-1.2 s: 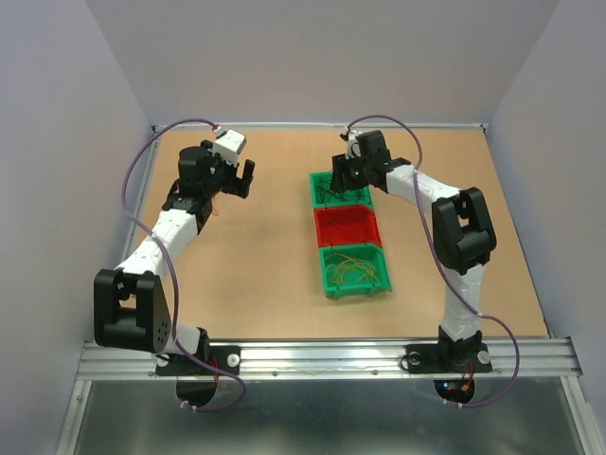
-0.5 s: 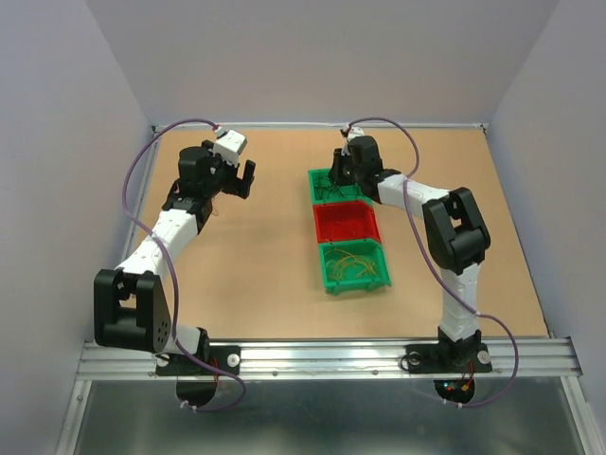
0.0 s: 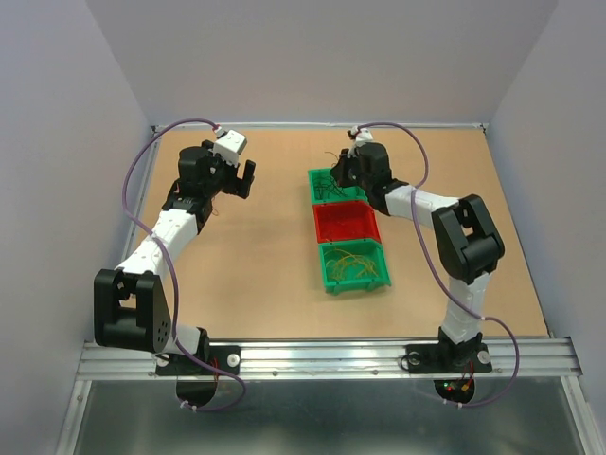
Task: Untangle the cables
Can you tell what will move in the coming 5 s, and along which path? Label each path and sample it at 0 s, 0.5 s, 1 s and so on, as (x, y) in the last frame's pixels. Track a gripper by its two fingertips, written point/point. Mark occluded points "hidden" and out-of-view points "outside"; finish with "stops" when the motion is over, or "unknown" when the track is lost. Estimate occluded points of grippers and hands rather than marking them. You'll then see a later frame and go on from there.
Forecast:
thin red cable: (208, 196) (208, 196) (208, 196) (208, 196) (208, 196) (208, 196) (210, 192) (272, 177) (320, 187) hidden hidden
robot's left gripper: (227, 163)/(253, 177) (227, 163)/(253, 177) (227, 163)/(253, 177) (206, 164)/(235, 177) (191, 180)/(220, 188) (183, 183)/(210, 191) (213, 191)/(213, 191) (270, 176)/(270, 176) (328, 184)/(328, 184) (342, 215)/(342, 215) (343, 223)/(343, 223)
robot's right gripper: (331, 171)/(331, 171) (333, 166)/(333, 166) (327, 183)/(327, 183) (325, 194)/(325, 194) (326, 192)/(340, 187) (329, 194)/(348, 185) (332, 192)/(351, 183) (345, 186)/(365, 180) (393, 175)/(416, 178) (401, 171)/(424, 174) (399, 171)/(422, 174)

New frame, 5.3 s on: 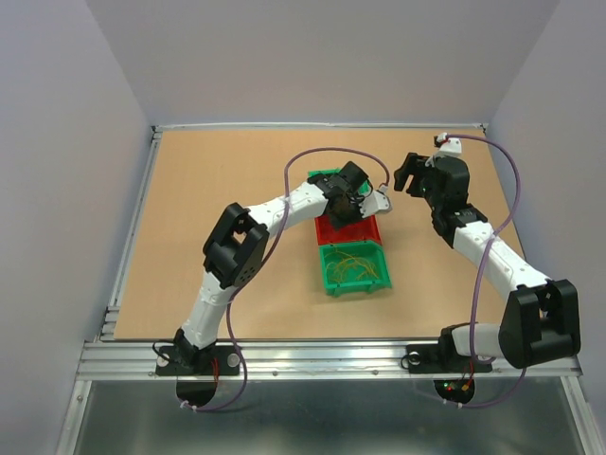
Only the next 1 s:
robot's left gripper: (344, 226)/(344, 226) (337, 224)/(337, 225) (332, 207)/(337, 218)

